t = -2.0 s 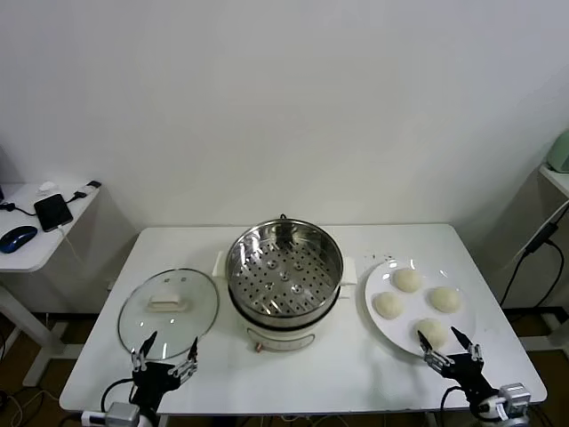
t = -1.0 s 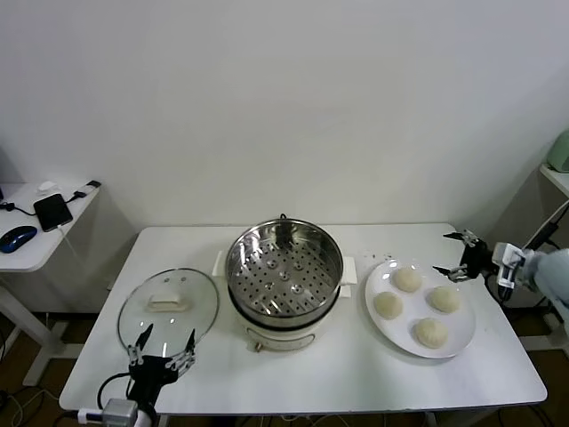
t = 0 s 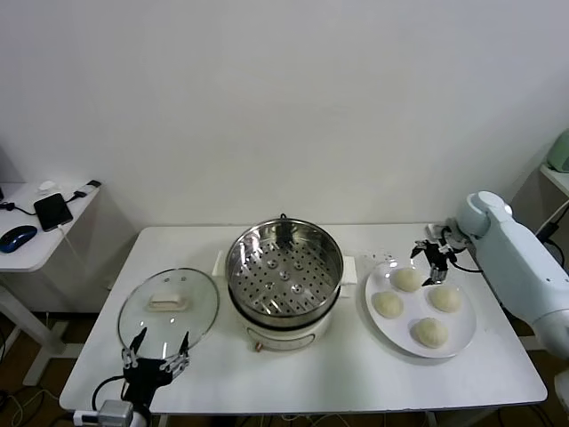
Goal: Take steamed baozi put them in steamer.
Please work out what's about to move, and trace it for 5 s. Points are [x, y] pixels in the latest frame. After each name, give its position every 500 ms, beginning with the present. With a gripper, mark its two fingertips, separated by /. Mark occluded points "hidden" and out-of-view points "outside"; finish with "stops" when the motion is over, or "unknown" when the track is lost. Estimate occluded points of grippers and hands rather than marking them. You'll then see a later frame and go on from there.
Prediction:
white baozi: [407, 279] [406, 279] [405, 280] [406, 279] [403, 266] [382, 232] [342, 235] [302, 237] [282, 243] stops
robot's right gripper: [410, 263]/[420, 290] [406, 267]/[414, 294] [404, 269]/[413, 296] [405, 272]/[411, 293] [406, 257]/[410, 273] [352, 206]/[359, 222] [292, 215]/[308, 227] [279, 236]/[298, 242] [273, 243]/[291, 248] [268, 245]/[296, 254] [275, 229]/[308, 239]

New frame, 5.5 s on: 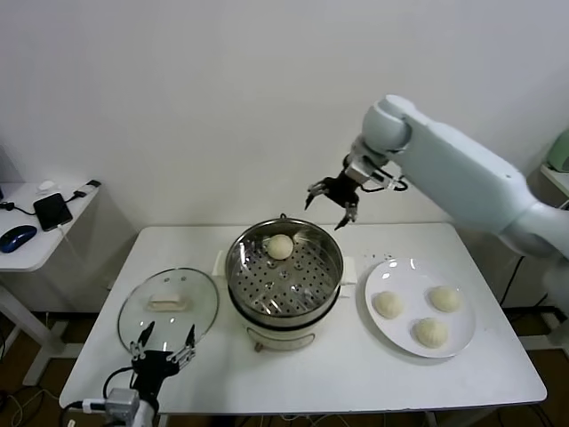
white baozi: [389, 304] [389, 304] [389, 304] [388, 304] [387, 304] [387, 304] [392, 295] [380, 270] [356, 234] [294, 252] [256, 269]
robot's left gripper: [154, 322]/[193, 325] [153, 323]/[192, 325] [150, 326]/[189, 328] [152, 329]/[191, 331] [154, 330]/[192, 332] [154, 331]/[192, 333] [159, 329]/[197, 331] [160, 321]/[198, 324] [153, 314]/[192, 316] [151, 308]/[190, 310] [154, 308]/[194, 310]
robot's right gripper: [328, 207]/[352, 234] [379, 237]/[389, 269] [387, 274]/[395, 306] [386, 286]/[393, 316] [384, 290]/[391, 320] [385, 292]/[391, 320] [391, 289]/[394, 309] [394, 254]/[397, 274] [339, 228]/[342, 248] [280, 249]/[282, 269] [251, 264]/[253, 283]

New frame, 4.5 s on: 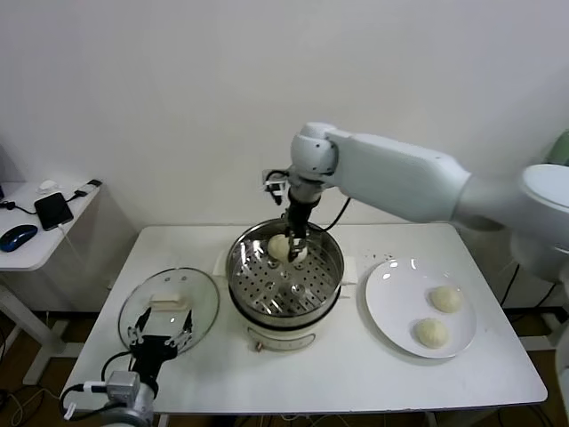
white baozi: [294, 252] [256, 269] [252, 271] [247, 274] stops
white baozi: [431, 333] [431, 333] [431, 333] [431, 333] [431, 333] [431, 333] [431, 333] [431, 332] [431, 332] [428, 323] [414, 284]
robot's left gripper: [151, 308]/[190, 310] [154, 308]/[194, 310] [155, 308]/[194, 310] [156, 307]/[195, 309] [159, 312]/[198, 314] [161, 319]/[200, 321] [162, 320]/[200, 322] [161, 322]/[200, 324] [162, 323]/[200, 325] [164, 323]/[202, 325] [165, 317]/[203, 319]
robot's right gripper: [280, 249]/[282, 269] [251, 264]/[253, 283] [248, 257]/[250, 286] [299, 224]/[305, 255] [388, 257]/[401, 289] [418, 296]/[436, 328] [429, 311]/[448, 342] [427, 315]/[444, 346] [425, 318]/[442, 349] [429, 321]/[439, 340] [416, 279]/[424, 296]

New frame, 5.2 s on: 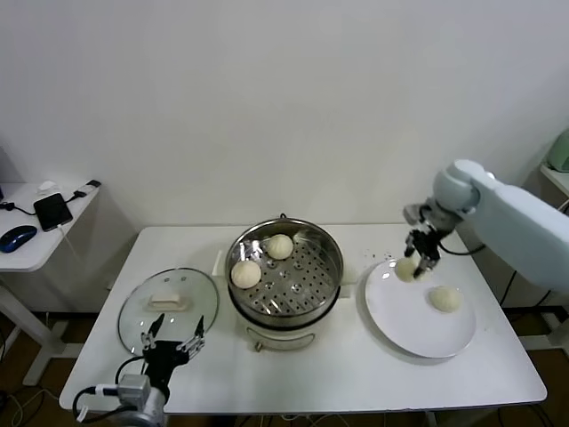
white baozi: [408, 269] [332, 225] [307, 261] [282, 297] stops
robot's right gripper: [395, 248]/[404, 265] [318, 226]/[333, 240] [281, 271]/[302, 275] [270, 297]/[291, 295] [269, 292]/[304, 293] [325, 232]/[351, 258] [407, 238]/[421, 269] [436, 264]/[448, 294] [439, 275]/[448, 305] [442, 283]/[450, 312] [443, 285]/[451, 314]

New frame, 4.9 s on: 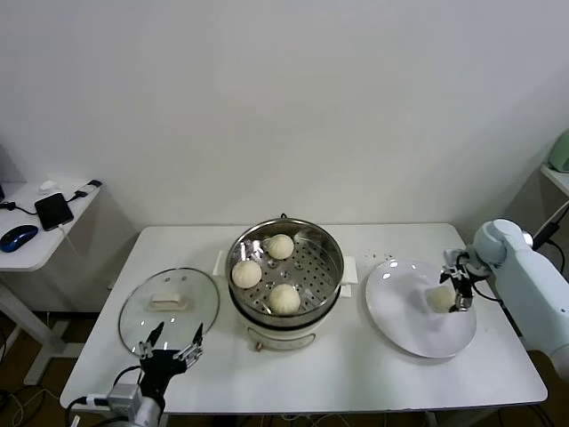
white baozi: [444, 299] [443, 298] [442, 288] [414, 254] [366, 230] [342, 243] [319, 256] [310, 262] stops
robot's left gripper: [163, 323]/[201, 324] [164, 324]/[202, 324] [164, 322]/[202, 323] [165, 318]/[203, 320] [159, 310]/[197, 312] [158, 308]/[197, 309] [159, 308]/[198, 309] [162, 308]/[201, 309] [160, 301]/[199, 299] [153, 295]/[192, 292] [141, 284]/[181, 289]
robot's right gripper: [443, 285]/[450, 314] [443, 289]/[449, 313] [445, 285]/[449, 301] [413, 239]/[416, 257] [340, 223]/[342, 241] [313, 244]/[315, 262] [312, 254]/[313, 273] [318, 243]/[319, 273] [306, 204]/[299, 235] [362, 170]/[335, 187] [433, 239]/[403, 237]

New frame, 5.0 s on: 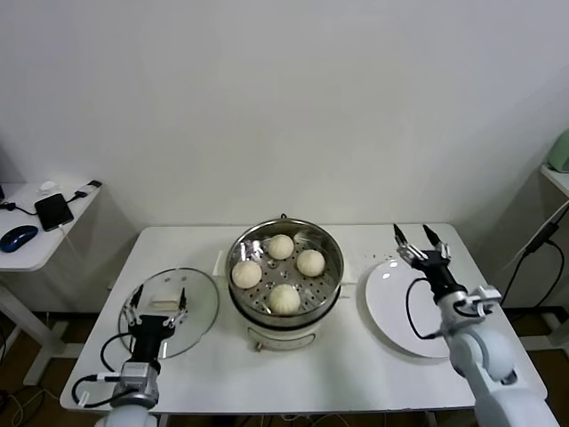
glass lid with white handle: [168, 313] [168, 313] [168, 313] [168, 313] [168, 313] [168, 313] [167, 313] [166, 312] [159, 302] [150, 289] [144, 280]
robot's left gripper: [142, 285]/[182, 289] [139, 276]/[163, 296] [152, 283]/[163, 303] [159, 286]/[165, 307] [160, 280]/[163, 301] [163, 270]/[166, 291] [158, 269]/[163, 289] [160, 277]/[163, 286] [155, 282]/[156, 284] [126, 262]/[127, 265] [134, 238]/[136, 240]
robot's right gripper: [429, 235]/[399, 233] [463, 261]/[432, 254] [469, 265]/[437, 258] [473, 266]/[441, 259] [474, 267]/[441, 260] [473, 273]/[440, 266] [472, 276]/[439, 269] [469, 276]/[436, 270] [467, 274]/[434, 268] [464, 274]/[431, 269] [460, 276]/[427, 271]

